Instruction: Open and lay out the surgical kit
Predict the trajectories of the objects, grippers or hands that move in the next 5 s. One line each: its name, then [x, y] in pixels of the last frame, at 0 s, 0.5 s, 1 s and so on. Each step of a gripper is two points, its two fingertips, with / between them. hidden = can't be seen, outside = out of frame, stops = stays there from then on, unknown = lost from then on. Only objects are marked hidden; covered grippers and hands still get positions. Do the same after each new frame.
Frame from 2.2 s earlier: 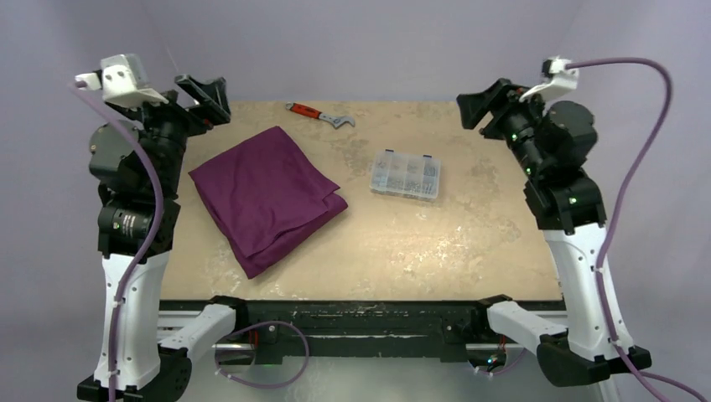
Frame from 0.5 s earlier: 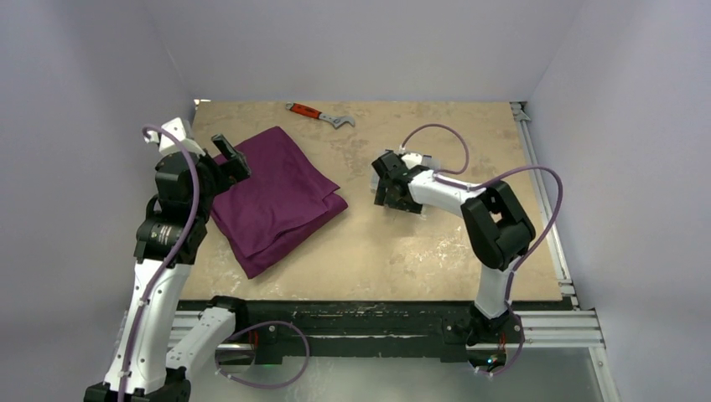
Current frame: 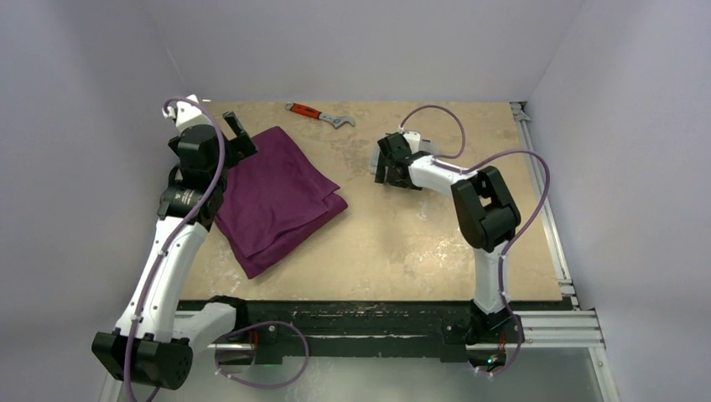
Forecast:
clear plastic compartment box: [404, 158] [408, 132] [409, 119] [409, 111] stops
purple cloth wrap: [267, 199] [267, 199] [267, 199] [267, 199] [267, 199] [267, 199] [267, 199] [267, 205] [292, 205] [336, 188] [360, 175]
robot's left gripper: [211, 150]/[244, 134] [216, 140]/[248, 125] [216, 138]/[249, 123] [211, 150]/[243, 135] [195, 174]/[227, 155] [192, 192]/[223, 171] [198, 189]/[229, 169] [195, 188]/[228, 169] [201, 187]/[234, 170] [236, 179]/[266, 166] [275, 171]/[300, 163]
robot's right gripper: [386, 179]/[413, 184] [394, 151]/[419, 153] [394, 131]/[419, 131] [388, 134]/[413, 138] [309, 194]/[337, 205] [303, 214]/[323, 230] [308, 212]/[328, 228] [327, 211]/[327, 211] [352, 195]/[353, 195] [401, 163]/[401, 163] [423, 138]/[423, 138]

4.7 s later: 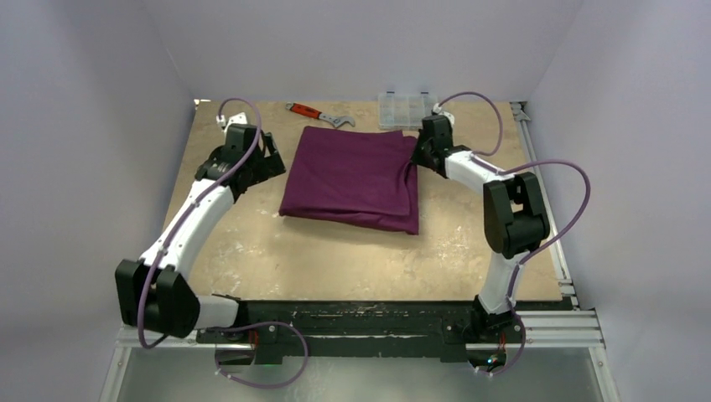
purple cloth wrap: [353, 179] [364, 173] [373, 167] [373, 167] [373, 167] [373, 167] [373, 167] [373, 167] [373, 167] [356, 162] [327, 166]
robot's left gripper: [249, 178]/[278, 167] [282, 166]/[306, 157] [307, 157]/[330, 152] [374, 144]/[397, 152] [422, 165]/[440, 181] [419, 175]/[435, 188] [422, 181]/[439, 195] [423, 188]/[426, 190] [405, 162]/[405, 162] [282, 125]/[282, 125] [200, 166]/[215, 157]
robot's right gripper: [414, 156]/[414, 156] [422, 135]/[423, 135] [423, 134]/[423, 134] [432, 121]/[457, 135] [482, 171]/[503, 193] [479, 177]/[500, 199] [479, 178]/[500, 200] [479, 177]/[499, 198] [479, 176]/[498, 197] [476, 176]/[495, 197] [472, 172]/[492, 192]

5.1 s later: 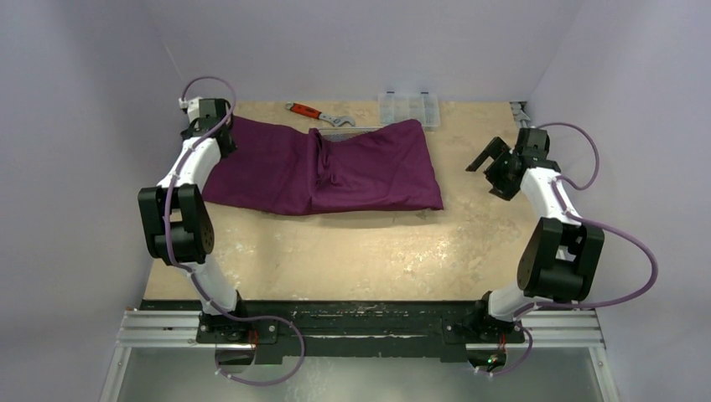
purple cloth wrap: [321, 168] [321, 168] [318, 168] [314, 168] [312, 168] [310, 164] stops
wire mesh instrument tray: [370, 165] [370, 165] [370, 165] [370, 165] [370, 163] [367, 159] [363, 155] stops
robot's left gripper: [204, 160]/[220, 152] [231, 167]/[244, 159] [216, 193]/[228, 186] [207, 198]/[220, 189] [210, 172]/[224, 162] [218, 179]/[232, 171] [210, 174]/[224, 166] [202, 172]/[217, 164] [200, 149]/[215, 140] [215, 174]/[228, 165] [216, 182]/[229, 173]
robot's right gripper: [469, 169]/[490, 189] [428, 164]/[450, 173] [419, 169]/[439, 173] [421, 170]/[434, 174] [422, 170]/[426, 172] [418, 164]/[422, 165] [411, 163]/[416, 165] [408, 159]/[417, 164] [382, 126]/[407, 127] [304, 190]/[319, 172] [306, 186]/[316, 168]

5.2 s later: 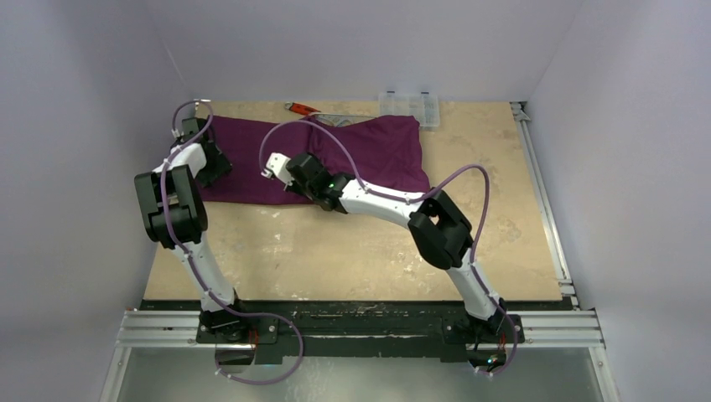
purple cloth wrap: [308, 160] [310, 158] [315, 157] [334, 162] [353, 167] [359, 167] stops
robot's left gripper: [214, 183]/[226, 175] [213, 185]/[225, 177] [213, 184]/[224, 175] [212, 182]/[223, 174] [208, 183]/[220, 174] [208, 183]/[219, 175] [207, 184]/[218, 175] [206, 184]/[217, 175] [200, 172]/[212, 164] [211, 153]/[222, 144] [216, 165]/[227, 157]
robot's right gripper: [308, 182]/[308, 181] [317, 175]/[317, 175] [435, 149]/[435, 149] [512, 190]/[520, 195] [479, 161]/[498, 173] [453, 177]/[470, 188] [480, 175]/[499, 185] [498, 169]/[514, 179] [500, 165]/[518, 177] [458, 140]/[484, 151] [442, 153]/[466, 161]

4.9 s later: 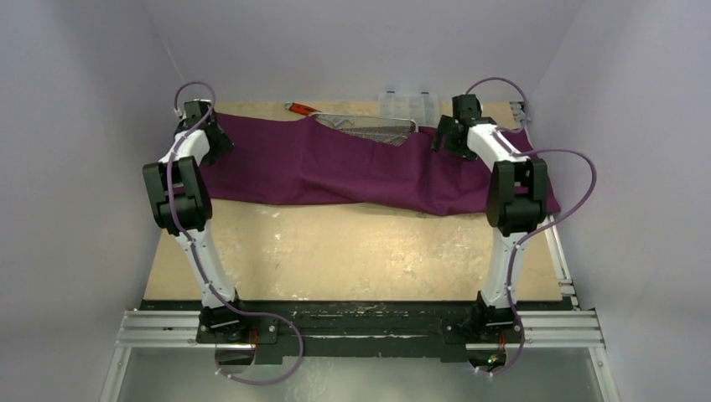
robot's left gripper: [217, 160]/[228, 152] [212, 164]/[224, 156] [211, 160]/[222, 151] [211, 144]/[223, 134] [213, 147]/[225, 138] [214, 149]/[226, 139] [217, 151]/[228, 142] [220, 154]/[231, 145] [223, 150]/[234, 141] [223, 150]/[234, 141] [221, 145]/[233, 135]
robot's right gripper: [439, 150]/[464, 157] [448, 154]/[472, 162] [464, 149]/[487, 160] [460, 122]/[483, 132] [460, 133]/[470, 136] [463, 135]/[463, 135] [471, 160]/[471, 160] [468, 209]/[482, 218] [486, 206]/[498, 222] [485, 211]/[490, 224] [486, 215]/[486, 217]

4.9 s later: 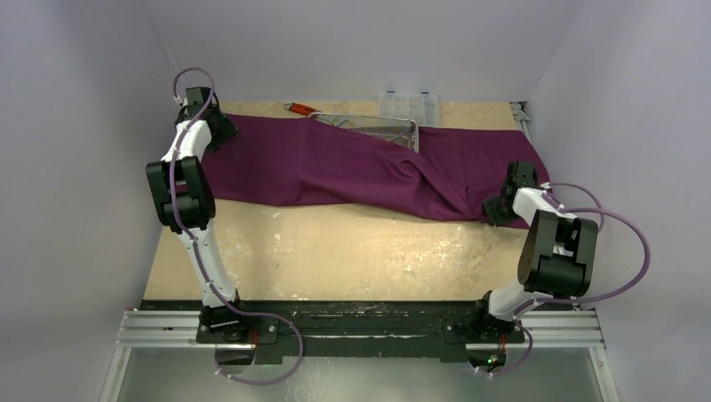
robot's left gripper: [221, 145]/[233, 135] [222, 145]/[234, 135] [226, 141]/[237, 131] [230, 143]/[241, 133] [231, 142]/[241, 133] [243, 138]/[255, 127] [285, 122]/[298, 111] [282, 128]/[299, 115] [282, 131]/[289, 126] [269, 140]/[272, 138] [260, 137]/[272, 127]
robot's right gripper: [485, 213]/[487, 220] [489, 218]/[489, 218] [489, 231]/[492, 236] [479, 233]/[483, 240] [482, 240]/[483, 241] [493, 254]/[493, 254] stops

